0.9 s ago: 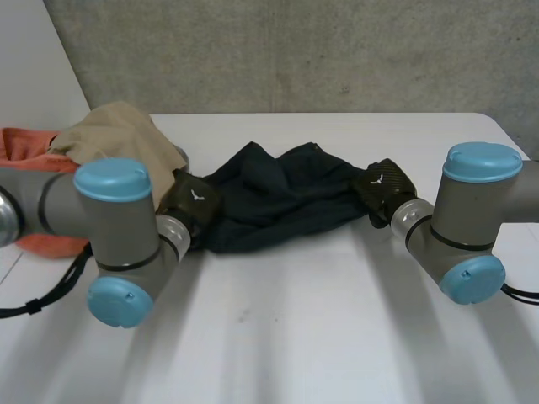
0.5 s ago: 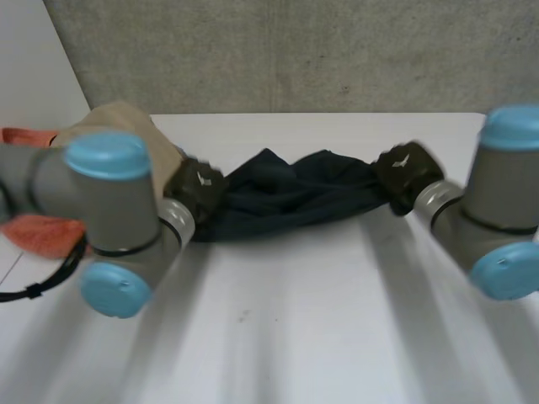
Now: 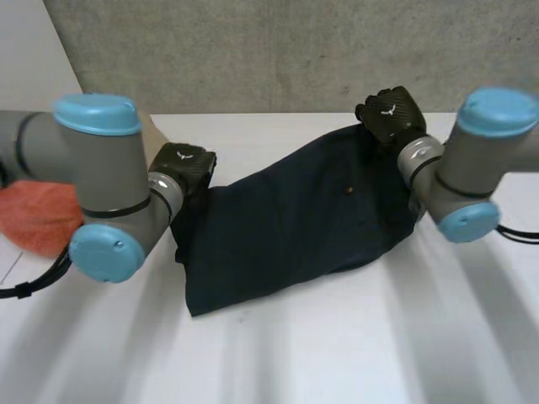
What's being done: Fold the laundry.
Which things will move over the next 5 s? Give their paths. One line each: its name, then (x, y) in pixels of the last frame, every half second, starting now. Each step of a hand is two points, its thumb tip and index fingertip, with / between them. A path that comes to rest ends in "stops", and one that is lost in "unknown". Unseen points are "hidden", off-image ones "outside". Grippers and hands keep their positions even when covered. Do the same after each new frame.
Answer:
dark navy shorts: (298, 220) (295, 230) (306, 197) (284, 137) (288, 117) (284, 176) (282, 209) (282, 214) (287, 222) (317, 239) (335, 250)
left robot hand: (205, 189)/(210, 175) (216, 212)/(222, 197) (213, 163)/(219, 145) (156, 29)/(163, 12) outside outside (180, 125)/(176, 65) (235, 232)/(235, 201) (269, 292)/(273, 278) (243, 254)/(249, 239) (227, 231)/(234, 216)
right robot hand: (366, 131)/(360, 116) (384, 182)/(376, 167) (403, 140)/(396, 122) (435, 61)/(424, 45) outside outside (368, 123)/(360, 51) (374, 189)/(368, 153) (384, 228)/(378, 214) (411, 239)/(403, 225) (427, 246)/(419, 232)

